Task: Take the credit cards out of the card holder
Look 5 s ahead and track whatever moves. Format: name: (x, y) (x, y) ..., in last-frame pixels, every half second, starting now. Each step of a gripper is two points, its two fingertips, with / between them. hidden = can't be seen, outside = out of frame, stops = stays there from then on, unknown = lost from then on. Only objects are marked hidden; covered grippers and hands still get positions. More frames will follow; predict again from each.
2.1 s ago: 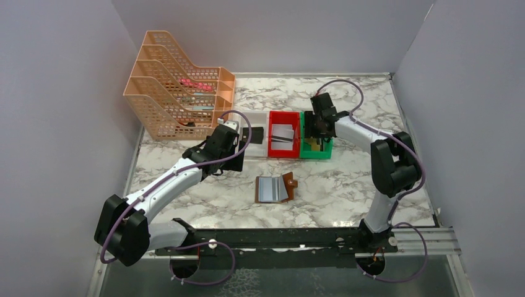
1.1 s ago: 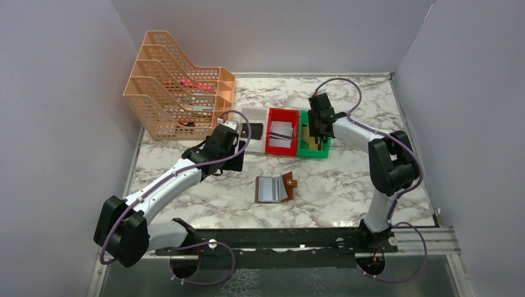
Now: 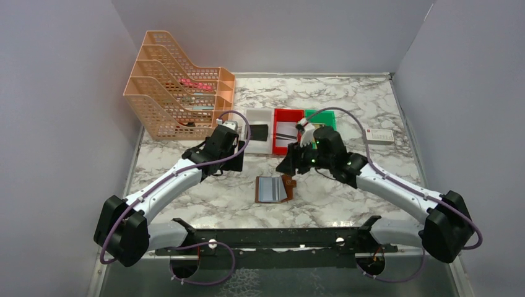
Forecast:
robot's left gripper: (219, 160)/(239, 163) (217, 161)/(238, 160) (214, 158)/(235, 156) (213, 161)/(234, 158) (233, 169)/(251, 168) (254, 175)/(269, 175) (269, 184)/(278, 183) (278, 180)/(286, 178) (280, 176)/(291, 176) (265, 175)/(278, 174) (258, 176)/(270, 175)
robot's right gripper: (277, 167)/(286, 164) (264, 194)/(274, 189) (262, 194)/(276, 186) (267, 188)/(271, 186) (273, 187)/(273, 187) (275, 185)/(275, 185) (276, 185)/(276, 185) (285, 180)/(290, 180) (300, 170)/(306, 171) (288, 176)/(292, 175) (277, 186)/(281, 185)

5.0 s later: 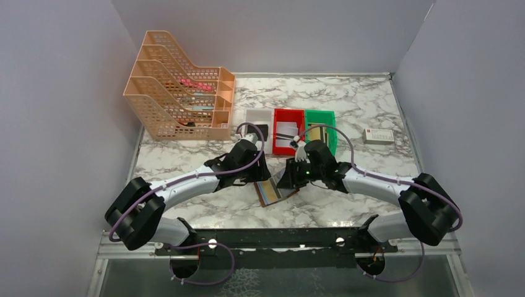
robot's left gripper: (258, 176)/(270, 175) (266, 178)/(278, 179) (275, 180)/(286, 182) (272, 181)/(282, 183) (266, 178)/(276, 180) (260, 180)/(270, 181) (258, 181)/(268, 182) (259, 182)/(271, 184) (265, 194)/(268, 195) stops
robot's right gripper: (277, 186)/(281, 185) (289, 178)/(294, 177) (289, 178)/(294, 178) (289, 178)/(293, 178) (290, 181)/(295, 181) (290, 184)/(295, 184) (281, 188)/(286, 187) (278, 190)/(283, 190) stops

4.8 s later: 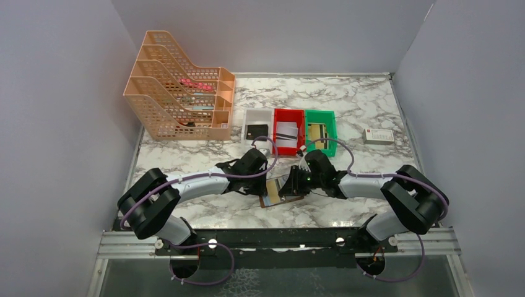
gold card with black stripe: (274, 191) (276, 190) (281, 187) (285, 185) (285, 187) (281, 186) (279, 183) (279, 180) stops
robot's left gripper: (265, 193)/(267, 194) (266, 192)/(267, 192) (266, 191)/(268, 191) (263, 186)/(270, 188) (264, 180)/(277, 181) (266, 180)/(275, 178) (271, 177)/(278, 176) (274, 176)/(278, 175) (278, 173)/(278, 173) stops
robot's right gripper: (279, 193)/(282, 194) (282, 192)/(282, 192) (288, 188)/(288, 188) (292, 186)/(292, 186) (292, 188)/(292, 188) (288, 187)/(288, 187) (285, 185)/(285, 185) (286, 182)/(286, 182) (286, 182)/(286, 182) stops

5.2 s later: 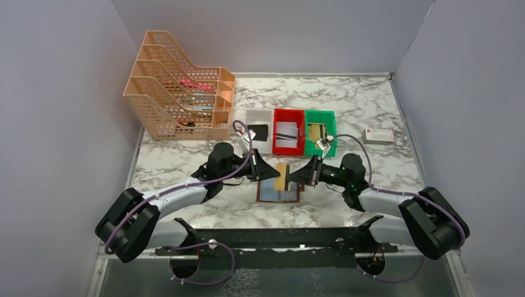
gold card with black stripe: (282, 177) (285, 177) (297, 159) (308, 139) (317, 122) (317, 135) (318, 138) stops
robot's left gripper: (280, 173)/(280, 173) (275, 173)/(282, 173) (254, 148)/(272, 151) (215, 136)/(240, 140) (204, 148)/(229, 151) stops
robot's right gripper: (286, 178)/(287, 178) (289, 177)/(289, 177) (300, 161)/(300, 161) (314, 137)/(314, 137) (320, 121)/(320, 121) (321, 125)/(321, 125) (322, 130)/(322, 130) (321, 125)/(321, 124) (318, 126)/(319, 125) (319, 131)/(319, 130) (320, 133)/(322, 127)

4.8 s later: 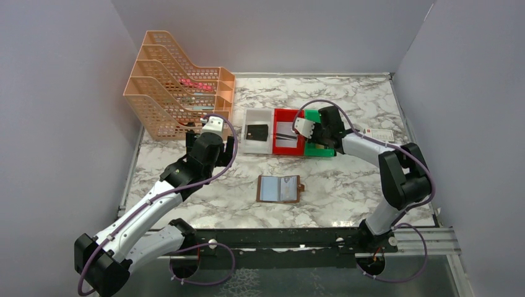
robot's left gripper: (200, 147)/(226, 150) (201, 147)/(227, 151) (203, 149)/(228, 153) (205, 150)/(230, 155) (205, 152)/(229, 158) (214, 154)/(237, 161) (256, 167)/(272, 173) (267, 180)/(279, 184) (273, 188)/(283, 191) (272, 190)/(280, 191) (272, 190)/(279, 189)
robot's right gripper: (319, 137)/(320, 132) (321, 119)/(326, 112) (297, 151)/(303, 149) (284, 192)/(292, 190) (292, 192)/(301, 190) (293, 190)/(299, 189) (292, 186)/(299, 186) (290, 188)/(294, 188) (292, 190)/(296, 190) (290, 191)/(291, 191) (288, 192)/(290, 192)

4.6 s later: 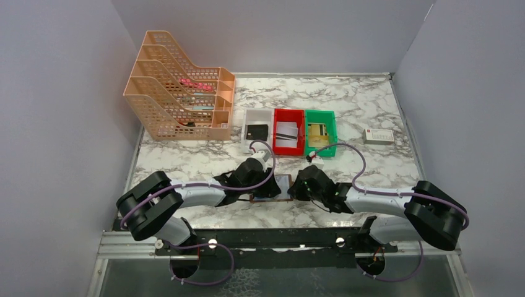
robot's left gripper: (272, 190)/(280, 190) (272, 189)/(280, 189) (274, 188)/(275, 188) (272, 189)/(272, 189) (267, 189)/(267, 189) stops
robot's right gripper: (289, 191)/(291, 191) (288, 192)/(290, 192) (288, 192)/(288, 192) (287, 191)/(287, 191) (287, 192)/(287, 192) (289, 193)/(290, 194) (276, 186)/(279, 186) (274, 189)/(278, 189) stops

